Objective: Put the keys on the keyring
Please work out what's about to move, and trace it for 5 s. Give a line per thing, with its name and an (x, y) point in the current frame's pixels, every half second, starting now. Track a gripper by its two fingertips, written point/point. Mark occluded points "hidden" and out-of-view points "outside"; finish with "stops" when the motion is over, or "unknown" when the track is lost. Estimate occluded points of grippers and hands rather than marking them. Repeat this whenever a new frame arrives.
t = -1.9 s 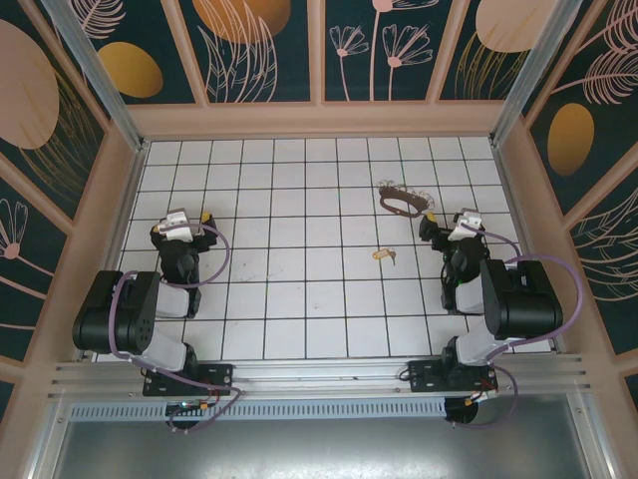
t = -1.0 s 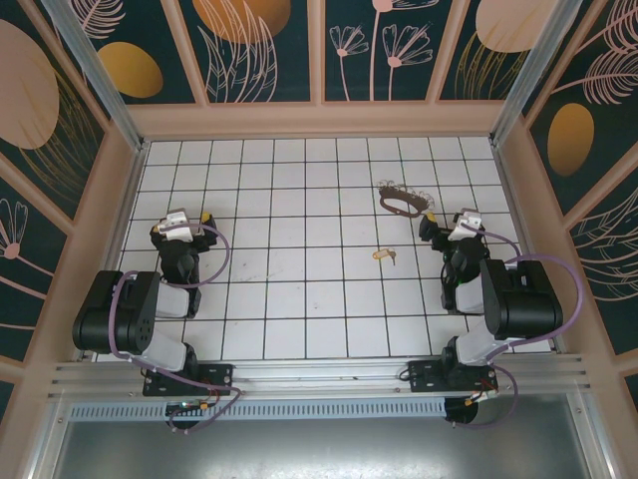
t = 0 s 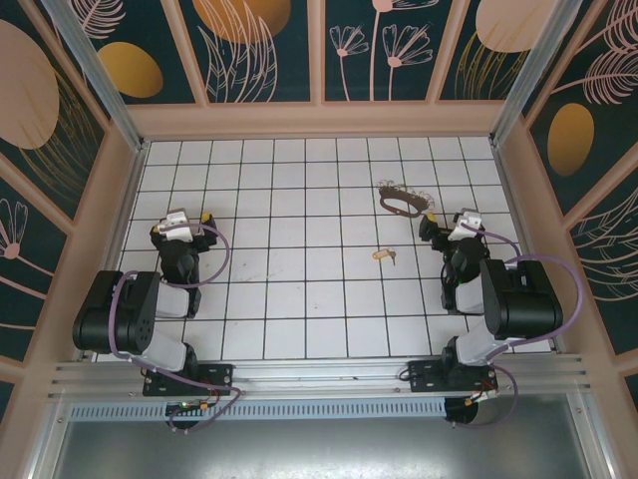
robot's left gripper: (167, 222)/(202, 214) (167, 222)/(202, 214) (167, 222)/(202, 214) (167, 222)/(202, 214) (167, 222)/(202, 214) (167, 222)/(202, 214) (167, 222)/(202, 214) (167, 222)/(202, 214) (165, 215)/(201, 207) (168, 207)/(203, 200) (191, 189)/(226, 185)
robot's right gripper: (433, 213)/(466, 219) (433, 213)/(466, 219) (433, 213)/(466, 219) (433, 213)/(466, 219) (433, 213)/(466, 219) (433, 213)/(466, 219) (433, 213)/(466, 219) (433, 213)/(466, 219) (434, 209)/(468, 215) (434, 197)/(469, 203) (422, 197)/(458, 201)

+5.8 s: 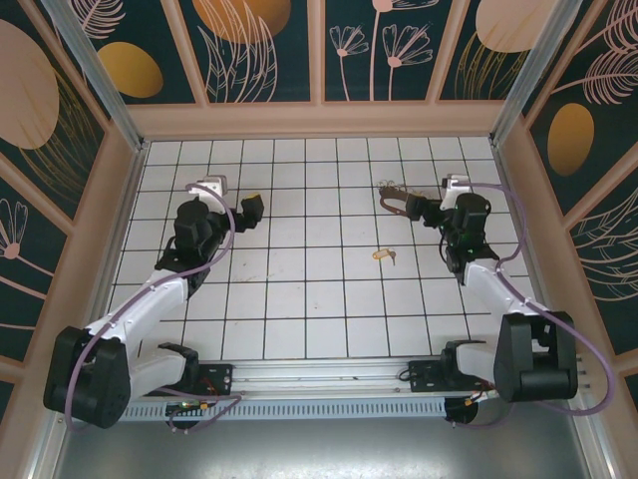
metal keyring holder with rings: (405, 200) (405, 200) (405, 200) (405, 200) (404, 201) (402, 204) (392, 213) (383, 223) stops
robot's left gripper: (222, 193)/(256, 194) (252, 193)/(284, 198) (262, 197)/(293, 203) (259, 193)/(290, 200) (257, 195)/(288, 201) (256, 193)/(287, 200) (255, 198)/(286, 205) (253, 213)/(284, 220) (253, 217)/(283, 224) (248, 216)/(279, 223) (247, 215)/(279, 222)
robot's right gripper: (415, 195)/(449, 196) (405, 173)/(437, 173) (387, 177)/(415, 173) (388, 184)/(407, 180) (387, 187)/(402, 184) (389, 188)/(400, 186) (380, 199)/(391, 196) (364, 199)/(377, 195) (349, 202)/(358, 198) (349, 219)/(360, 215) (351, 217)/(364, 212)

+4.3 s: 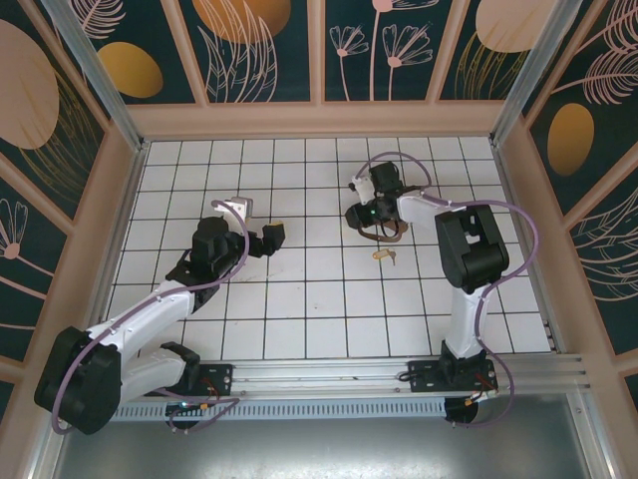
metal keyring holder with rings: (383, 223) (383, 223) (384, 223) (384, 223) (384, 222) (380, 220) (376, 218) (372, 217) (370, 217) (368, 217) hidden
robot's right gripper: (350, 219)/(359, 215) (350, 217)/(362, 212) (356, 215)/(368, 210) (351, 211)/(362, 207) (354, 211)/(367, 206) (353, 203)/(365, 198) (352, 204)/(361, 200) (336, 231)/(344, 227) (342, 235)/(351, 230) (342, 246)/(350, 240) (342, 243)/(342, 243)

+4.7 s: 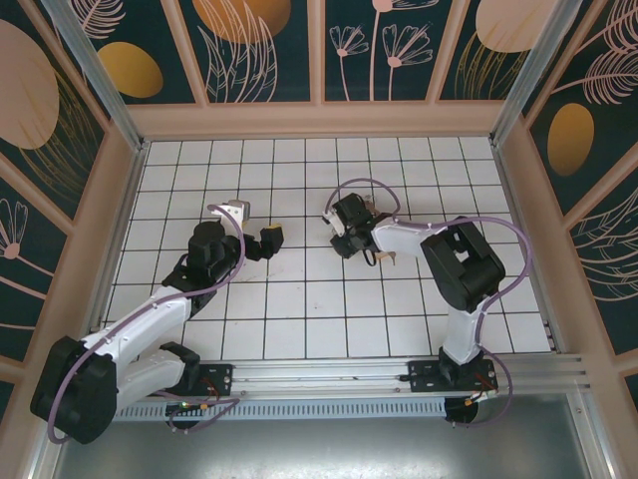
metal keyring holder with rings: (367, 218) hidden hidden hidden (365, 218) (364, 218) hidden (307, 237) (321, 253) (327, 271) (322, 279)
robot's left gripper: (249, 219)/(279, 226) (249, 221)/(280, 227) (249, 218)/(280, 224) (250, 219)/(281, 225) (250, 219)/(281, 225) (250, 219)/(281, 225) (250, 218)/(281, 224) (261, 211)/(283, 221) (292, 231)/(300, 243) (304, 249)/(307, 259) (312, 252)/(314, 260)
robot's right gripper: (340, 244)/(346, 240) (344, 242)/(344, 241) (339, 236)/(347, 229) (337, 244)/(350, 233) (336, 243)/(347, 234) (344, 235)/(345, 234) (342, 228)/(342, 228) (325, 230)/(325, 230) (316, 239)/(316, 239) (317, 252)/(317, 252) (317, 258)/(317, 257)

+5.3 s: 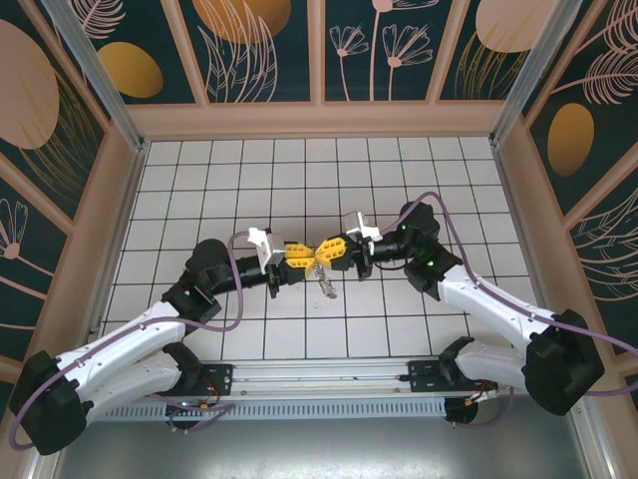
metal keyring holder with rings: (324, 276) (321, 275) (316, 278) (314, 281) (314, 281) (311, 278) (312, 278) (314, 285) (316, 293) (318, 291) (315, 286)
robot's left gripper: (314, 254)/(316, 260) (315, 257)/(315, 257) (312, 257)/(312, 257) (311, 256)/(313, 262) (310, 260)/(310, 260) (308, 259)/(308, 259) (308, 258)/(308, 258) (307, 250)/(313, 264) (311, 260)/(314, 272) (315, 268)/(316, 272) (315, 268)/(315, 268)
robot's right gripper: (316, 257)/(316, 257) (316, 256)/(316, 255) (315, 256)/(315, 256) (313, 260)/(313, 260) (312, 259)/(312, 259) (313, 259)/(313, 258) (314, 260)/(315, 260) (317, 268)/(317, 267) (319, 272)/(319, 272) (319, 270)/(319, 270) (319, 270)/(319, 266)

